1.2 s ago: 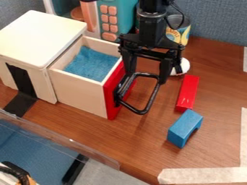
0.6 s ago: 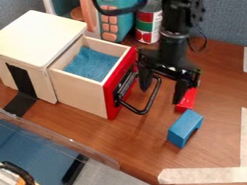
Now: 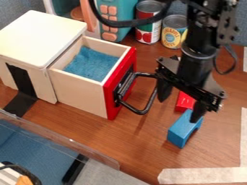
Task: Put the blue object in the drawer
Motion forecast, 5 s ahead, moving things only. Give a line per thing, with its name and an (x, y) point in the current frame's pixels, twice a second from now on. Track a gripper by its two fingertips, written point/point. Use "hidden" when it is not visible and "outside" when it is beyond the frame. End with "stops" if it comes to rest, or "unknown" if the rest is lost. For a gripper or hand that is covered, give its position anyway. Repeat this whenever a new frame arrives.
blue arch block: (185, 128) (185, 128) (187, 129) (188, 129) (197, 123) (195, 96) (162, 52) (126, 33) (109, 38) (98, 45) (97, 49)
black robot gripper: (161, 101)/(193, 122) (173, 114)/(204, 134) (179, 118)/(209, 138) (184, 122)/(207, 138) (192, 114)/(215, 128) (189, 87)/(214, 97) (155, 46)/(181, 50) (118, 29)/(143, 29) (100, 36)/(125, 35) (89, 43)/(113, 41) (86, 49)/(109, 45)

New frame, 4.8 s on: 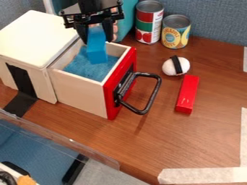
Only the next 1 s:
blue arch block: (96, 45) (97, 54) (94, 64)
black robot gripper: (86, 44)/(110, 42) (86, 55)/(108, 51) (81, 59)/(105, 53)

